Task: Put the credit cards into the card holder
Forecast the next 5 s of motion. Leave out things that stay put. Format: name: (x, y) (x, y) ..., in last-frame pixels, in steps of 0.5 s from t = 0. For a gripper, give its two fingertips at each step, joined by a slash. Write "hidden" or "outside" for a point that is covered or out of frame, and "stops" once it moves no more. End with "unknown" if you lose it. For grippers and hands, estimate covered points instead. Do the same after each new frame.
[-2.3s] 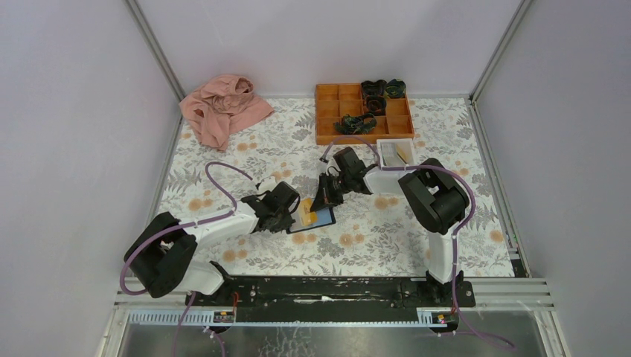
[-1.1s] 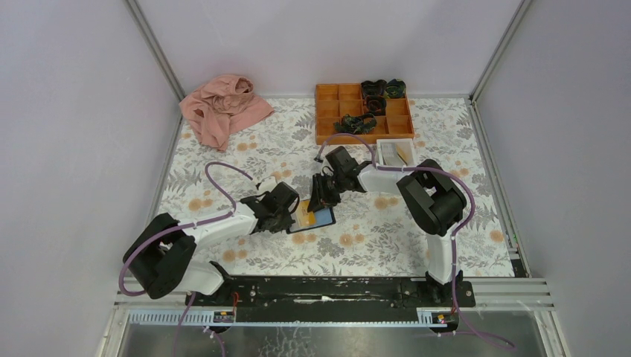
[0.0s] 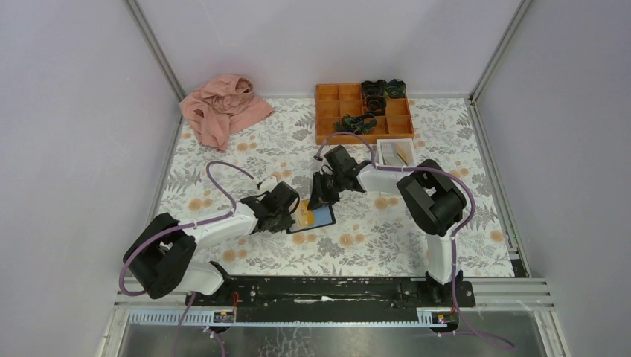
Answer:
robot's left gripper: (288, 224)/(288, 224) (288, 224)/(288, 224) (288, 224)/(288, 224) (287, 223)/(287, 223) (285, 220)/(290, 218) (281, 229)/(285, 227) (279, 233)/(284, 231) (281, 232)/(285, 230) (284, 230)/(288, 228) (286, 228)/(290, 226) (274, 227)/(284, 221)
robot's right gripper: (308, 208)/(310, 208) (304, 212)/(305, 212) (301, 211)/(303, 211) (303, 209)/(308, 208) (317, 202)/(328, 201) (328, 211)/(339, 211) (328, 216)/(338, 217) (325, 215)/(334, 216) (323, 216)/(330, 218) (324, 217)/(326, 218) (325, 216)/(325, 216)

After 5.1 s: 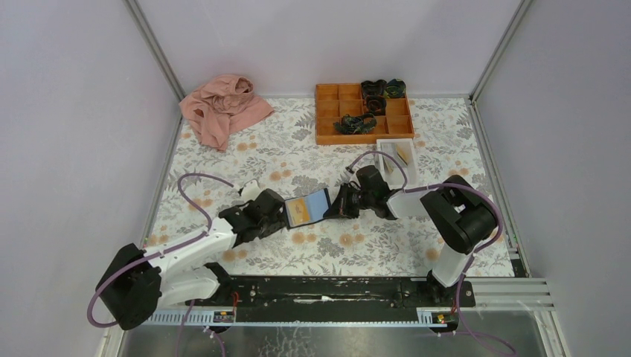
black card holder with blue lining: (308, 208) (311, 211) (313, 208) (314, 206) (314, 206) (317, 209) (322, 214) (324, 214) (322, 213) (320, 209) (321, 215)
orange credit card: (298, 211) (302, 213) (304, 208) (306, 207) (308, 207) (309, 208) (313, 213) hidden hidden hidden hidden
robot's left gripper: (273, 227)/(284, 221) (267, 229)/(279, 220) (267, 237)/(278, 227) (278, 232)/(287, 223) (286, 229)/(293, 219) (290, 223)/(299, 214) (293, 219)/(303, 211) (300, 218)/(311, 211) (306, 219)/(316, 212) stops
robot's right gripper: (325, 216)/(325, 216) (328, 217)/(328, 217) (327, 210)/(327, 210) (326, 208)/(326, 208) (326, 208)/(326, 208) (330, 218)/(330, 218) (334, 225)/(334, 225) (333, 226)/(333, 226) (327, 222)/(327, 222) (328, 215)/(328, 215) (326, 224)/(326, 224)

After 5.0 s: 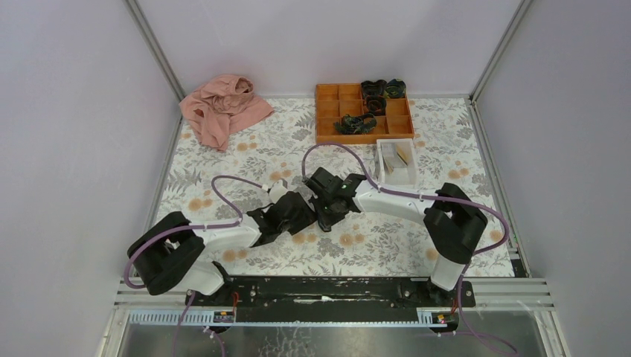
robot's left gripper: (307, 222)/(318, 216) (309, 226)/(319, 220) (309, 228)/(318, 222) (298, 235)/(308, 228) (293, 238)/(304, 231) (290, 243)/(300, 236) (277, 248)/(288, 242) (271, 222)/(284, 214) (283, 198)/(295, 191) (295, 193)/(306, 187) (303, 199)/(310, 195)
robot's right gripper: (326, 225)/(326, 225) (324, 229)/(327, 227) (322, 228)/(326, 225) (315, 228)/(319, 225) (311, 230)/(317, 225) (310, 232)/(317, 227) (311, 228)/(319, 224) (319, 232)/(326, 230) (327, 238)/(327, 238) (327, 242)/(327, 242) (330, 237)/(330, 237)

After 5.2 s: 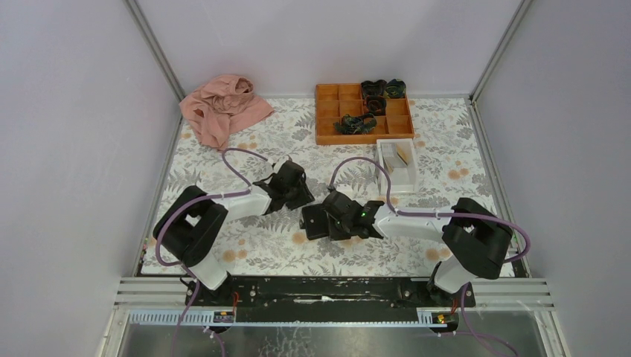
robot's left gripper: (306, 200)/(312, 197) (302, 206)/(309, 203) (294, 212)/(301, 208) (294, 223)/(301, 219) (296, 233)/(303, 229) (289, 227)/(298, 222) (284, 213)/(297, 207) (288, 211)/(299, 206) (290, 214)/(300, 209) (297, 219)/(305, 214) (305, 226)/(313, 221)
robot's right gripper: (330, 235)/(330, 235) (335, 230)/(335, 230) (333, 218)/(333, 218) (323, 199)/(323, 199) (333, 198)/(336, 198) (336, 191)/(345, 191) (335, 208)/(343, 208) (344, 219)/(344, 219) (336, 218)/(336, 218) (328, 212)/(328, 212) (326, 199)/(326, 199)

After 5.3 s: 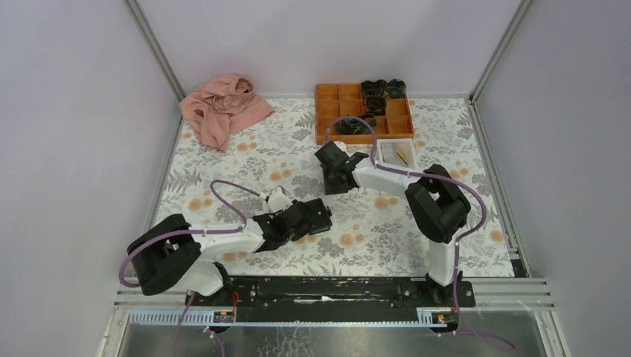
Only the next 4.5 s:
robot's right gripper: (329, 192)/(334, 191) (332, 190)/(340, 189) (331, 204)/(338, 202) (329, 208)/(336, 206) (328, 210)/(335, 208) (326, 207)/(331, 206) stops

